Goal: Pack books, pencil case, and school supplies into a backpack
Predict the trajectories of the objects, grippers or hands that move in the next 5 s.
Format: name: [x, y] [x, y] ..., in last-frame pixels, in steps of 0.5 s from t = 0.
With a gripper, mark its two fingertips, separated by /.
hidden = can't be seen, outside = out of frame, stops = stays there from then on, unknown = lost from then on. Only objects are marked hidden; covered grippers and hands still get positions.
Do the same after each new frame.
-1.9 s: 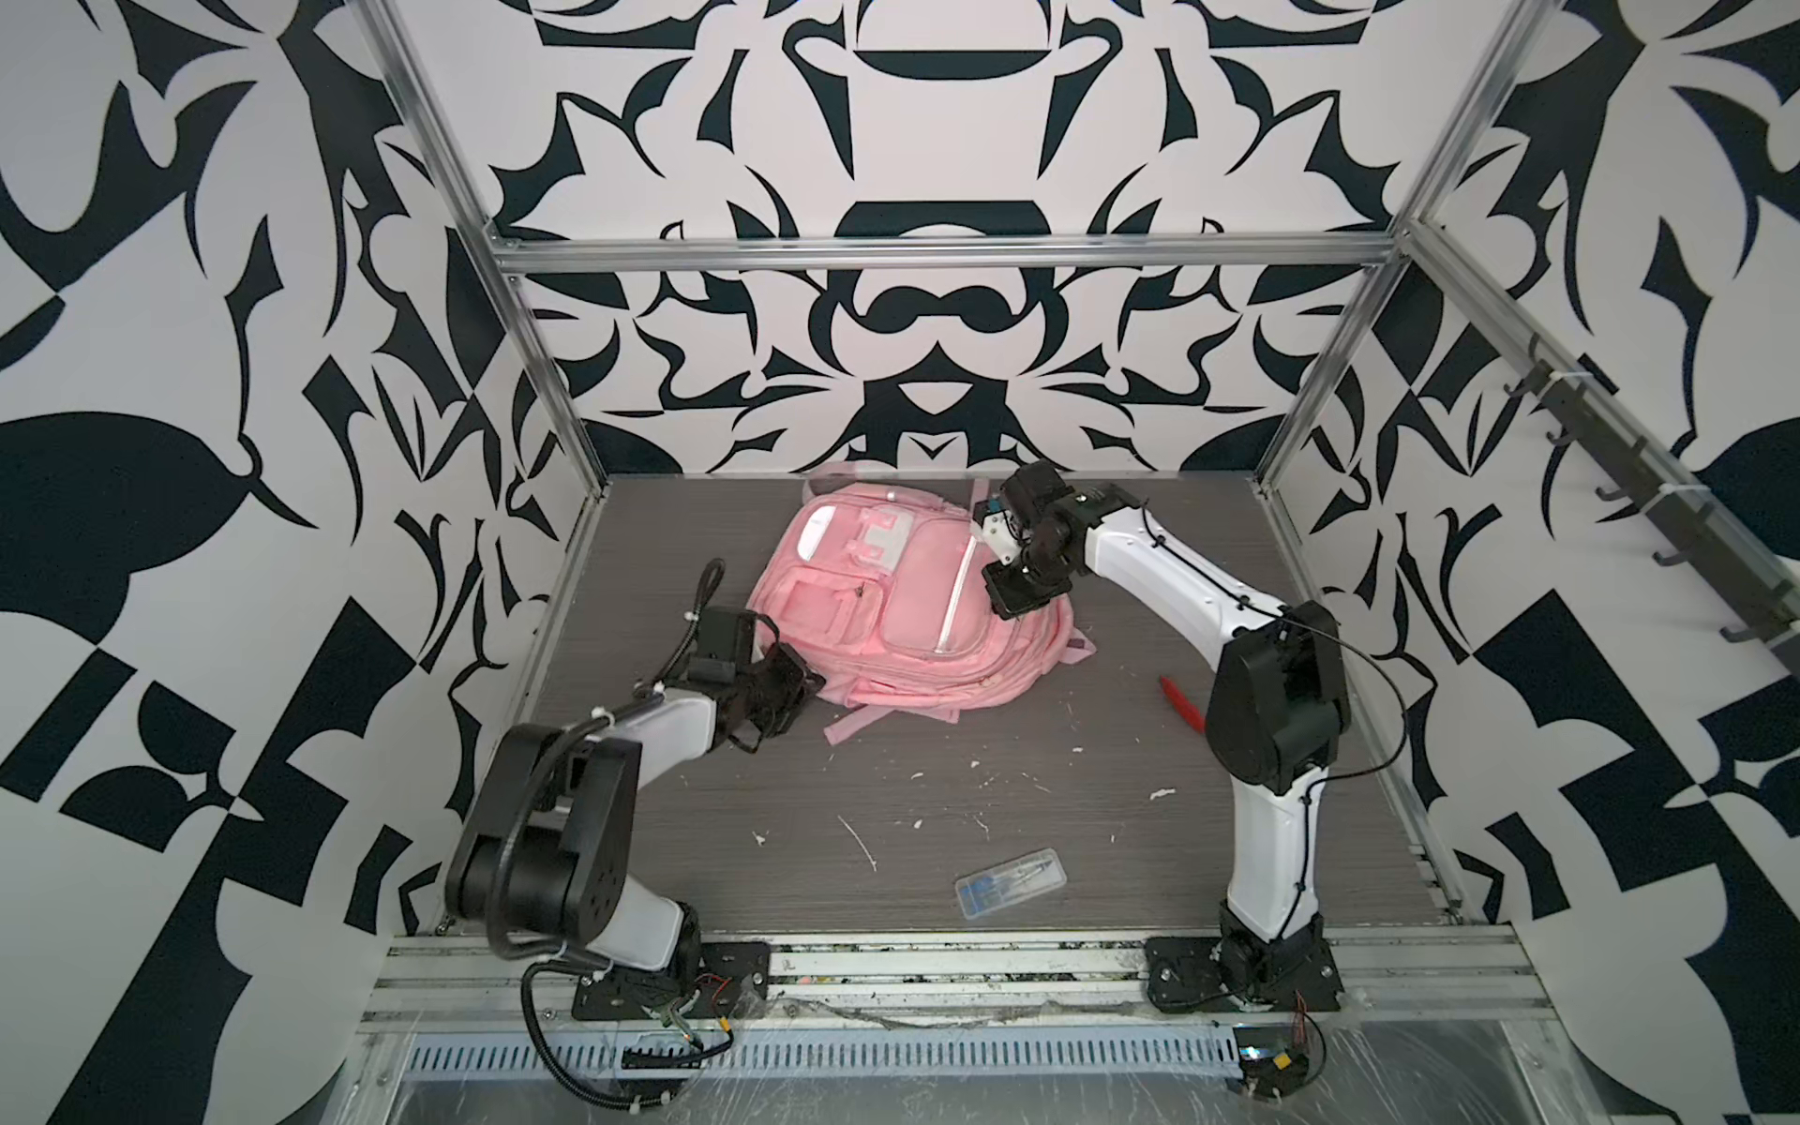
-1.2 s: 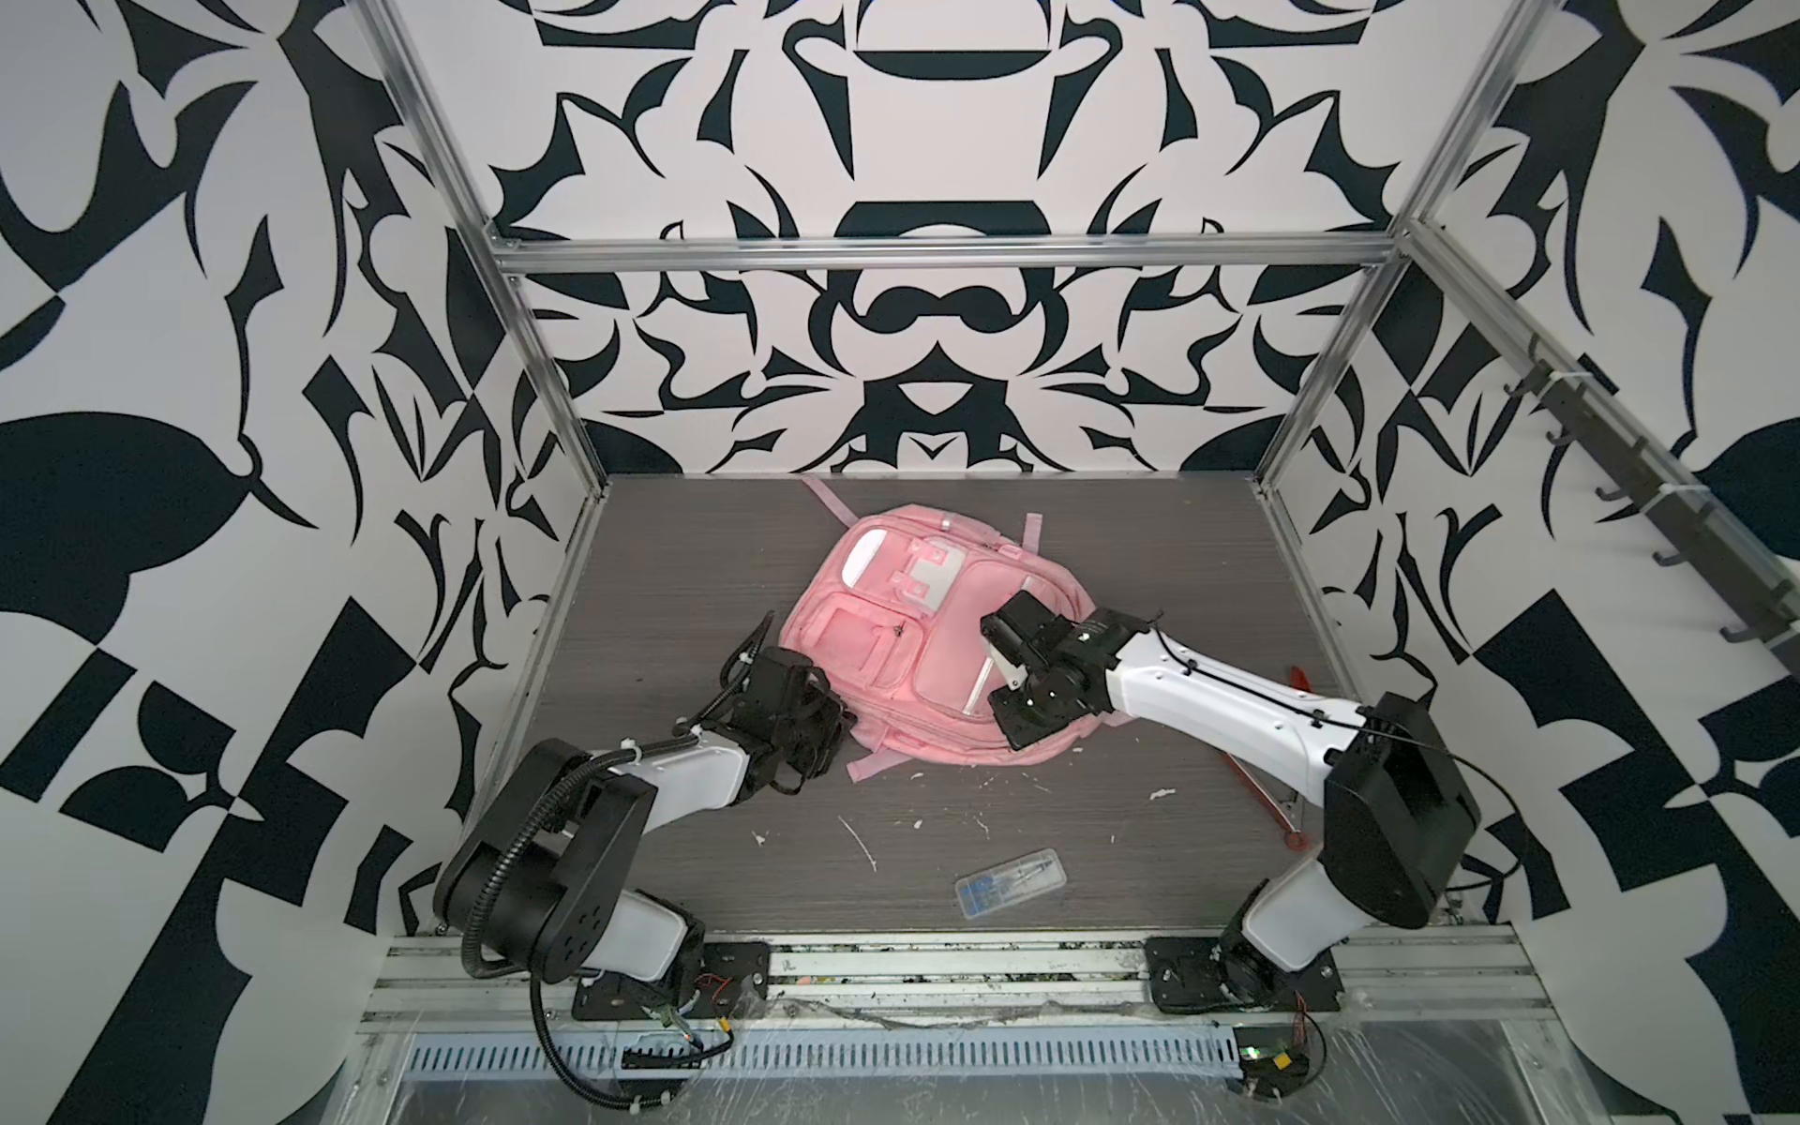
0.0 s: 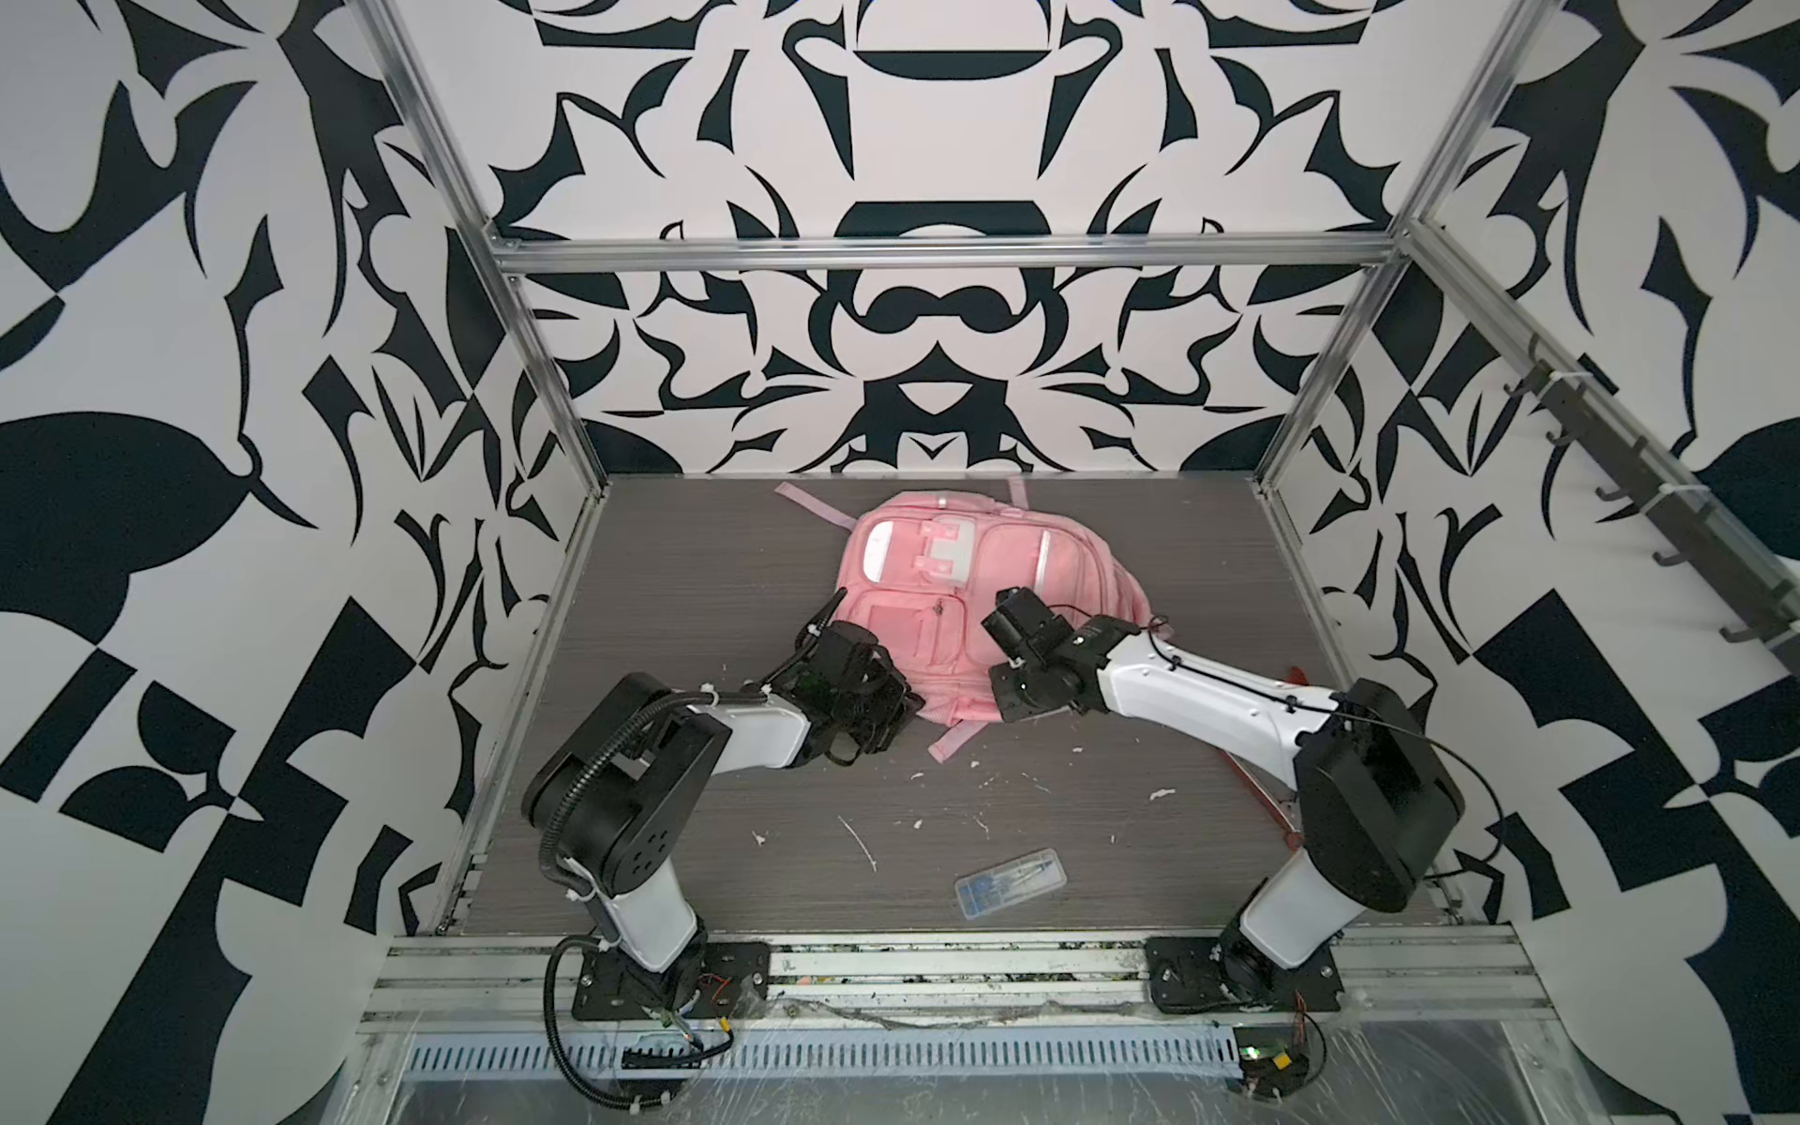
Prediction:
clear plastic pencil case: [1010, 883] [1010, 883] [1010, 883] [1010, 883] [1010, 883] [1010, 883] [1023, 868] [1093, 792] [1162, 717] [1193, 688] [1195, 689]
robot's left gripper: [928, 707]/[928, 705] [923, 707]/[924, 706] [876, 689]/[893, 662] [837, 675]/[873, 625] [800, 683]/[830, 627] [741, 652]/[774, 594] [732, 659]/[766, 600] [855, 607]/[910, 582] [1036, 629]/[1081, 643] [1001, 610]/[1046, 634] [1002, 609]/[1060, 643]
robot's right gripper: [1010, 693]/[1013, 692] [1004, 712]/[1010, 711] [934, 674]/[974, 648] [990, 847]/[1020, 773] [1005, 909]/[1011, 830] [1005, 939]/[999, 861] [997, 891]/[996, 855] [1037, 742]/[1055, 716] [1154, 685]/[1185, 677] [1170, 684]/[1203, 679] [1174, 684]/[1207, 680]

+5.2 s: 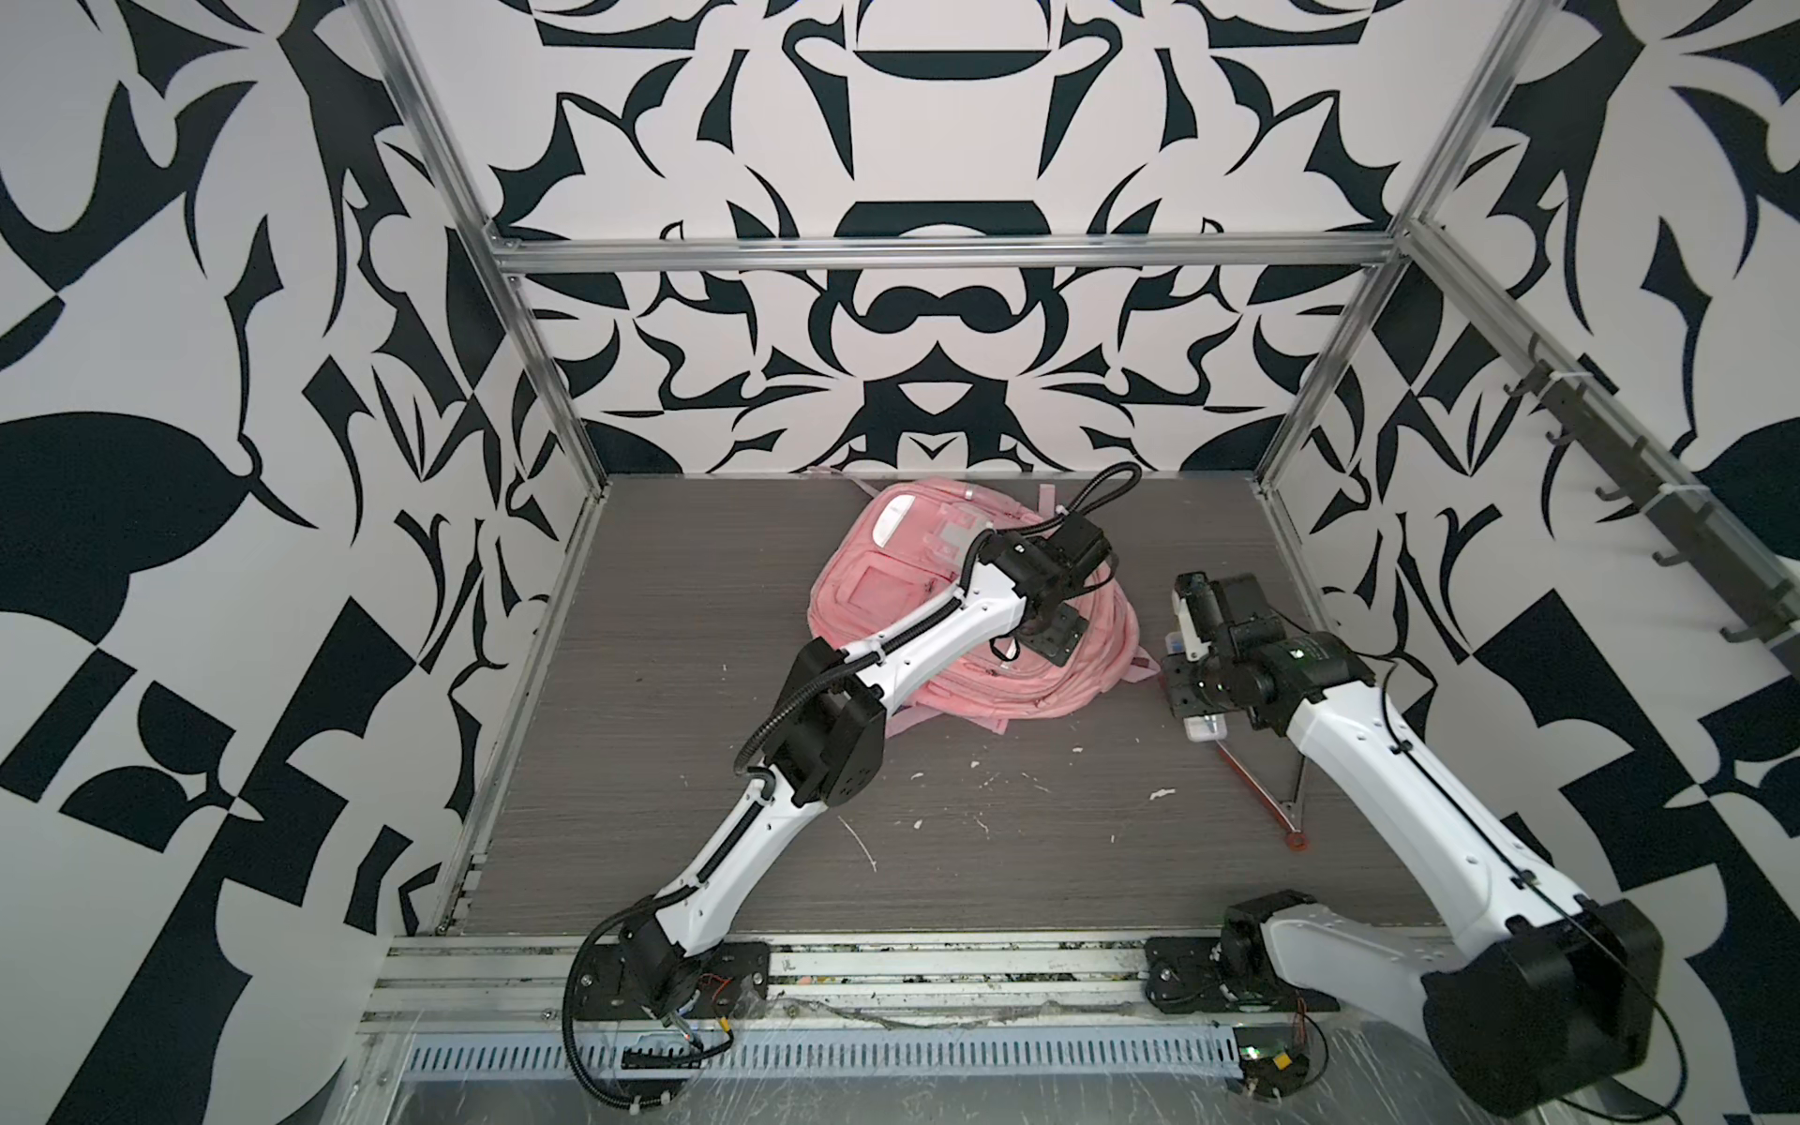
clear plastic pencil case: [1195, 689] [1184, 683] [1179, 671] [1161, 659] [1097, 651] [1072, 643] [1046, 634] hidden hidden hidden hidden
robot's left gripper: [1004, 611]/[1060, 643] [1041, 605]/[1100, 640] [1041, 639]/[1043, 640] [1030, 612]/[1032, 612] [1039, 632]/[1041, 632] [1035, 629]/[1037, 628] [1026, 624]/[1029, 624] [1019, 646]/[1052, 638] [878, 682]/[920, 653] [900, 661]/[921, 640] [887, 699]/[907, 677]
robot's right gripper: [1174, 683]/[1207, 679] [1165, 680]/[1197, 676] [1168, 670]/[1201, 667] [1145, 655]/[1177, 658] [1060, 637]/[1087, 644] [1025, 615]/[1048, 627] [1017, 607]/[1058, 635] [1088, 657]/[1144, 671] [1021, 700]/[1075, 692] [925, 707]/[965, 690] [959, 698]/[976, 690]

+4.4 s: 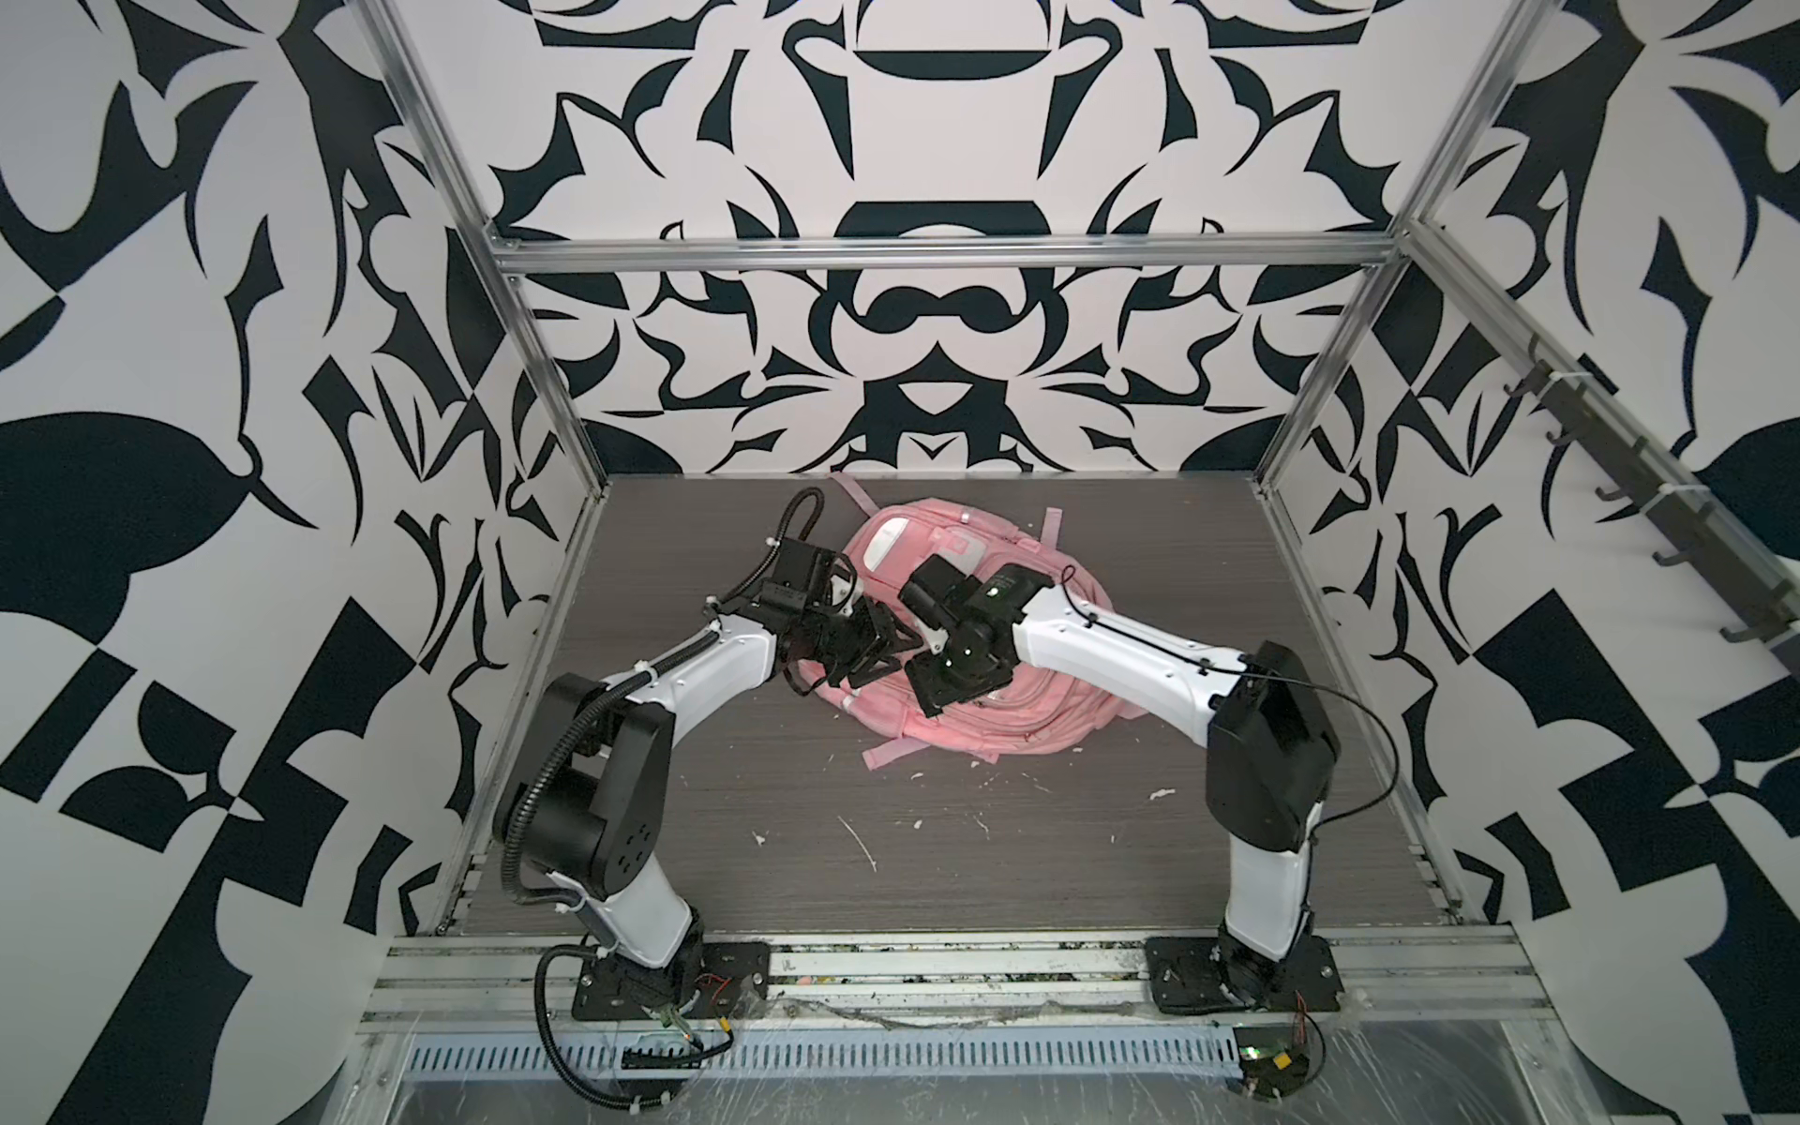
robot's left gripper: [900, 663]/[921, 641] [888, 696]/[908, 674] [881, 720]/[899, 698] [890, 716]/[906, 698] [900, 712]/[913, 695] [900, 713]/[913, 697] [900, 716]/[912, 700] [899, 717]/[911, 701] [895, 717]/[908, 701] [889, 713]/[899, 697] [863, 704]/[889, 663]
robot's right gripper: [919, 700]/[963, 684] [960, 697]/[974, 691] [957, 701]/[975, 694] [948, 693]/[986, 694] [957, 690]/[1013, 714] [956, 689]/[999, 713] [955, 697]/[989, 714] [954, 700]/[988, 717] [964, 707]/[991, 725] [992, 721]/[995, 723] [1021, 729]/[1023, 729]

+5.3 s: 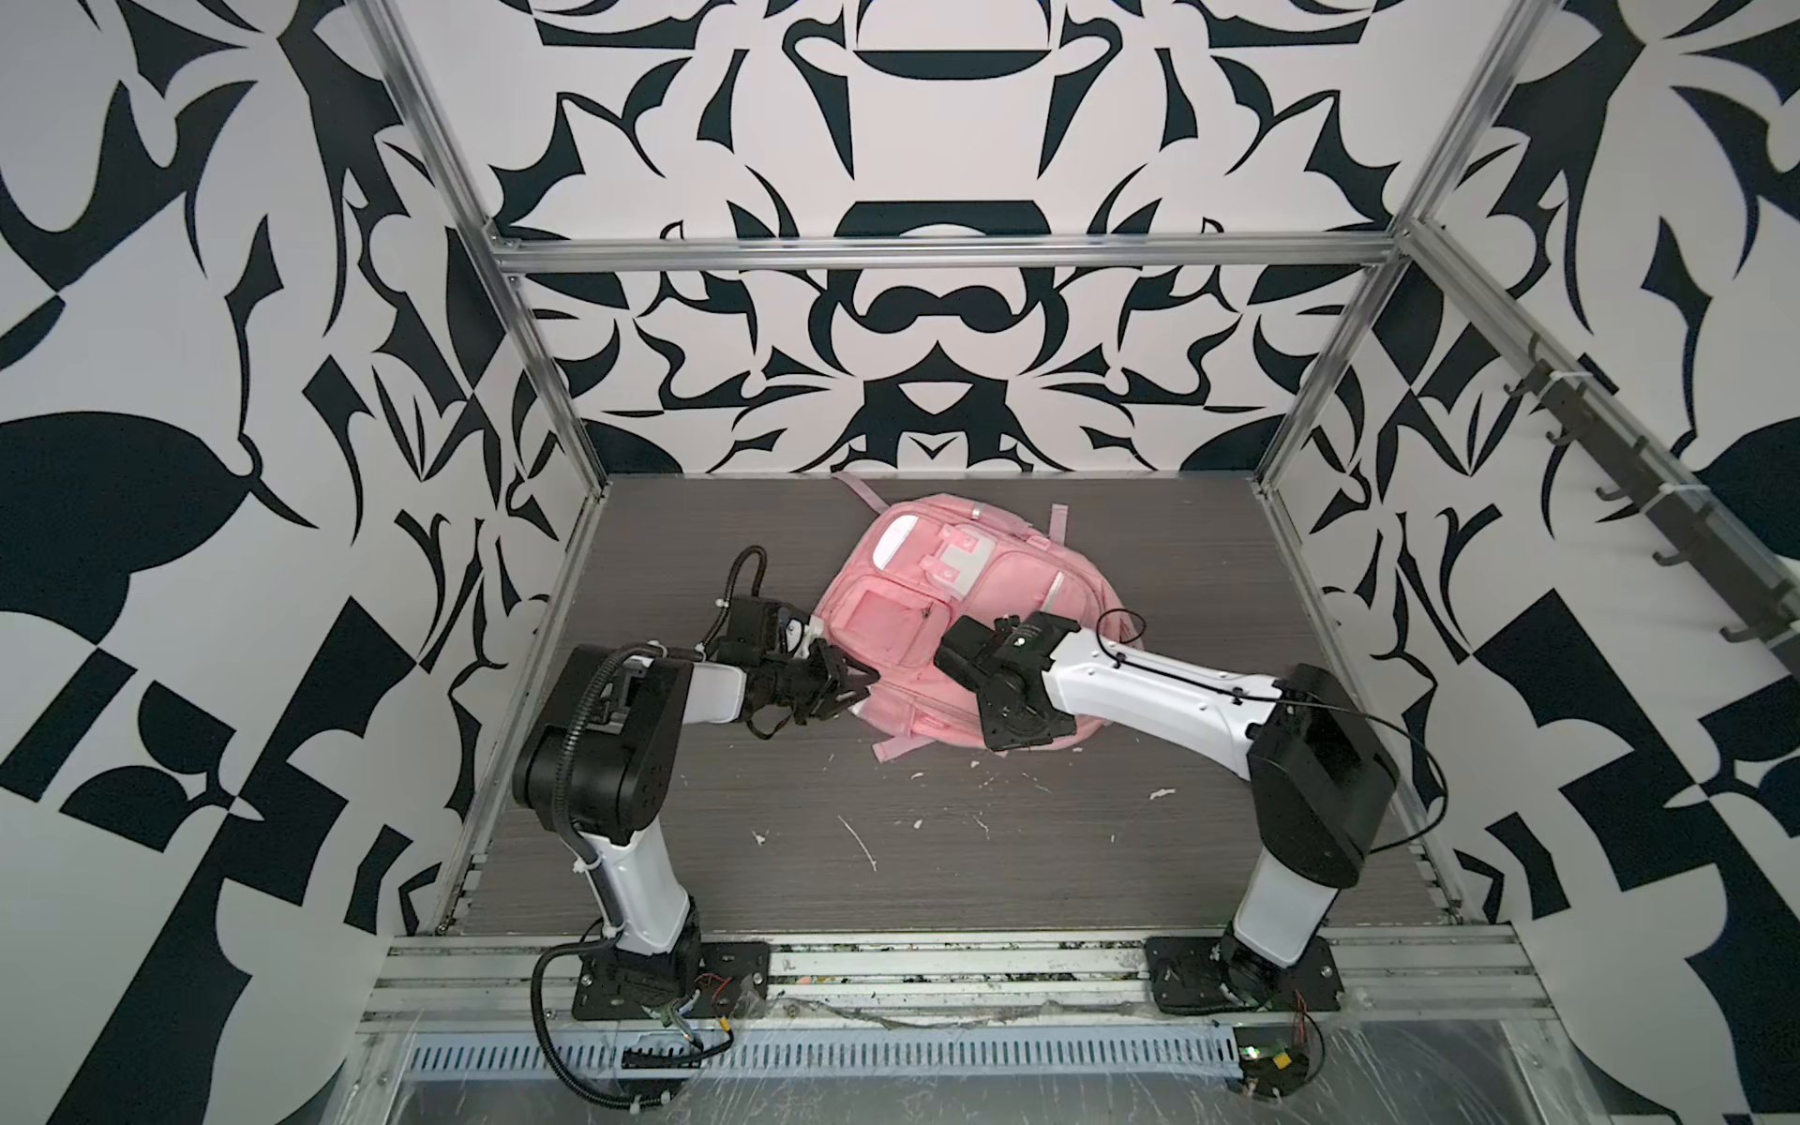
pink backpack: [967, 622] [965, 613] [958, 610] [954, 605] [955, 593] [956, 588] [955, 588] [949, 588] [929, 591] stops
robot's left gripper: [865, 690]/[875, 676] [859, 650]/[860, 648] [809, 632]/[836, 600] [901, 724]/[939, 680] [913, 686]/[930, 660] [918, 665]/[923, 657] [914, 662]/[919, 655] [891, 652]/[895, 646] [852, 647]/[855, 642] [820, 644]/[857, 608] [891, 740]/[944, 704]
robot's right gripper: [1027, 732]/[1029, 732] [1041, 703]/[1043, 703] [1020, 683]/[1021, 682] [976, 699]/[976, 698] [1013, 701]/[1047, 684] [1006, 676]/[1044, 657] [1003, 676]/[1020, 666] [1013, 672]/[1013, 672] [1065, 642]/[1065, 642] [1053, 621]/[1071, 616] [1023, 648]/[1067, 628]

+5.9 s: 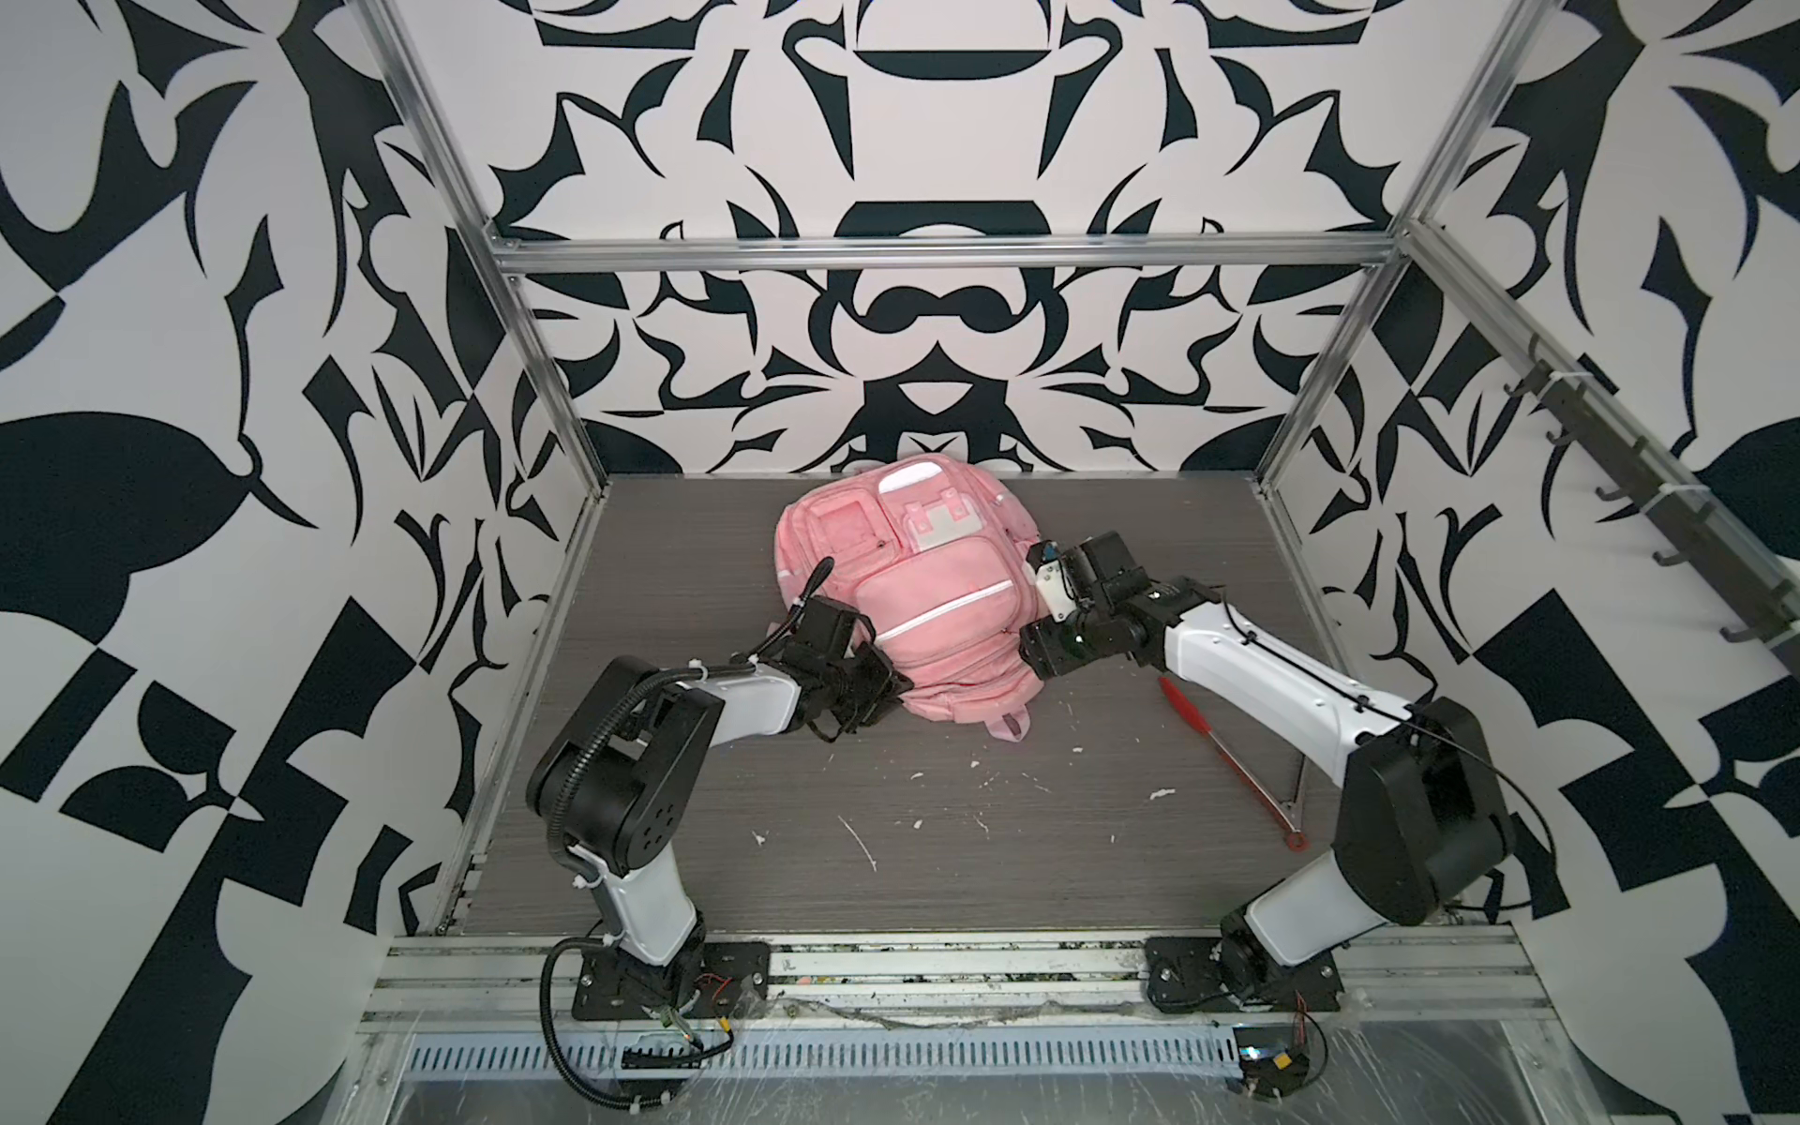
pink backpack: [917, 588] [908, 593] [899, 605] [890, 614] [889, 623] [871, 622] stops
robot's left gripper: [901, 694]/[909, 683] [867, 681]/[869, 678] [856, 699]/[859, 696] [841, 698]/[844, 695] [826, 709]/[829, 706] [811, 709]/[816, 706] [737, 695]/[801, 667] [659, 684]/[734, 661] [627, 697]/[702, 685] [652, 639]/[723, 633] [663, 636]/[733, 634]
robot's right gripper: [1020, 651]/[1062, 633] [1000, 666]/[1037, 642] [962, 684]/[985, 667] [979, 668]/[980, 666] [996, 648]/[997, 648] [971, 625]/[973, 624] [1051, 587]/[1123, 558] [1186, 646]/[1271, 656] [1185, 649]/[1262, 660] [1168, 642]/[1241, 655] [1164, 640]/[1236, 652]

